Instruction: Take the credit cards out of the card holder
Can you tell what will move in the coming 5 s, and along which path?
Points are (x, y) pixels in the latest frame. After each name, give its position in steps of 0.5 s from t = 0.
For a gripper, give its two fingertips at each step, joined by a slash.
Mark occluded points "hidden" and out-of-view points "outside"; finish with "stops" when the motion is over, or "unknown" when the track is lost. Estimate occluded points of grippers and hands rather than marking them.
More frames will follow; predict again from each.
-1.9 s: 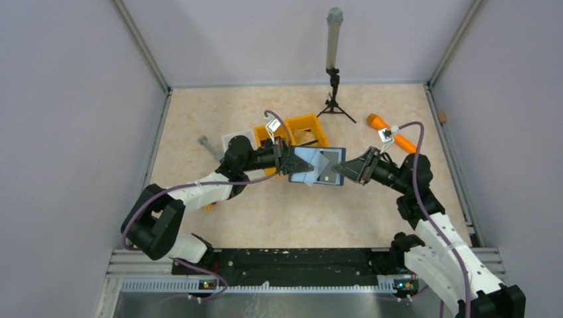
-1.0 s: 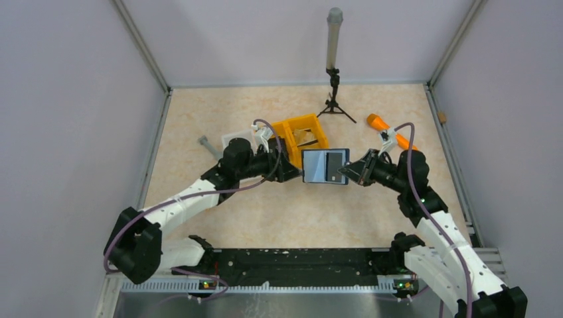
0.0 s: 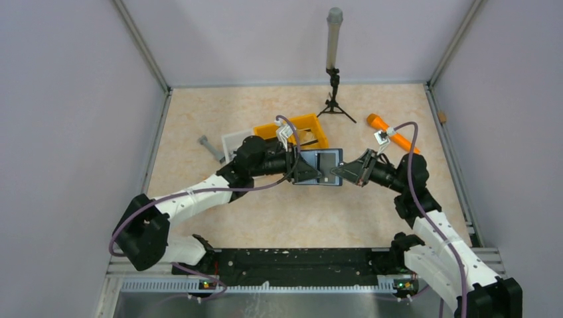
dark blue card holder: (318, 167) (316, 166) (314, 168) (316, 166) (316, 166) (315, 167) (318, 168) (323, 168) (329, 165) (336, 164) (342, 163)
black credit card: (327, 168) (327, 167) (324, 169) (322, 166) (322, 167) (323, 168) (319, 168) (311, 169) (292, 156) (279, 151) (275, 151)
robot's left gripper: (319, 172)/(322, 174) (322, 170)/(322, 170) (318, 172)/(318, 172) (314, 169)/(314, 169) (315, 169)/(315, 169) (316, 171)/(316, 171) (315, 172)/(315, 172) (306, 171)/(306, 171) (292, 166)/(292, 166) (269, 143)/(269, 143) (259, 140)/(259, 140)
robot's right gripper: (332, 169)/(332, 169) (331, 168)/(331, 168) (330, 168)/(330, 168) (331, 166)/(331, 166) (333, 167)/(333, 166) (332, 170)/(332, 170) (334, 170)/(334, 170) (337, 170)/(337, 169) (340, 168)/(340, 168) (346, 167)/(347, 167) (350, 167)/(351, 167)

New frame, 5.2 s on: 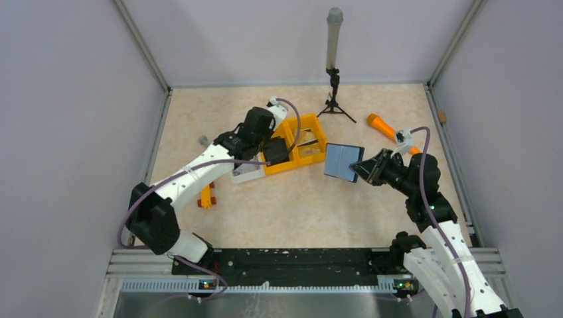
dark blue card holder: (344, 162) (346, 157) (348, 153) (344, 153) (332, 154) (317, 159) (316, 159) (316, 155) (318, 157) (321, 168) (326, 180)
robot's left gripper: (256, 135)/(256, 135) (261, 131)/(261, 131) (271, 136)/(271, 136) (267, 137)/(275, 152) (258, 150)/(281, 160) (285, 157)/(296, 164) (299, 161)/(299, 162) (312, 159)/(312, 159) (315, 162)/(315, 162) (320, 169)/(320, 169) (322, 175)/(322, 175)
robot's right gripper: (352, 164)/(352, 164) (354, 156)/(355, 156) (355, 155)/(356, 155) (355, 155)/(355, 156) (339, 159)/(339, 159) (334, 160)/(334, 160) (335, 159)/(335, 159) (323, 154)/(323, 155) (321, 158)/(324, 159) (319, 168)/(324, 168) (319, 173)/(329, 170)

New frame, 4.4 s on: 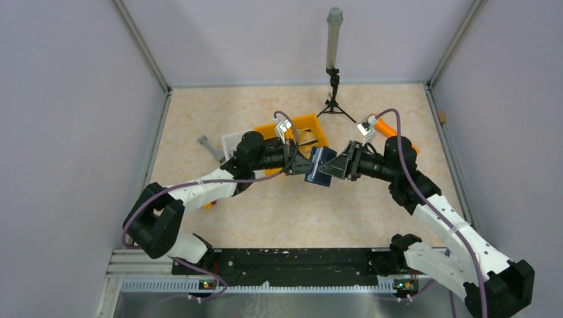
dark blue card holder: (320, 166) (326, 179) (331, 191) (333, 200) stops
robot's left gripper: (319, 169)/(319, 169) (322, 174)/(322, 174) (331, 192)/(331, 192) (320, 202)/(327, 201) (306, 199)/(315, 200) (293, 192)/(303, 193) (224, 158)/(247, 153) (180, 160)/(203, 149) (177, 160)/(196, 153) (190, 157)/(213, 152) (190, 153)/(213, 148)
robot's right gripper: (319, 168)/(323, 168) (319, 172)/(329, 170) (320, 186)/(329, 186) (329, 202)/(334, 203) (333, 197)/(334, 197) (334, 197)/(334, 197) (339, 159)/(351, 160) (371, 140)/(395, 149) (373, 154)/(397, 158) (375, 152)/(398, 156) (378, 156)/(401, 158)

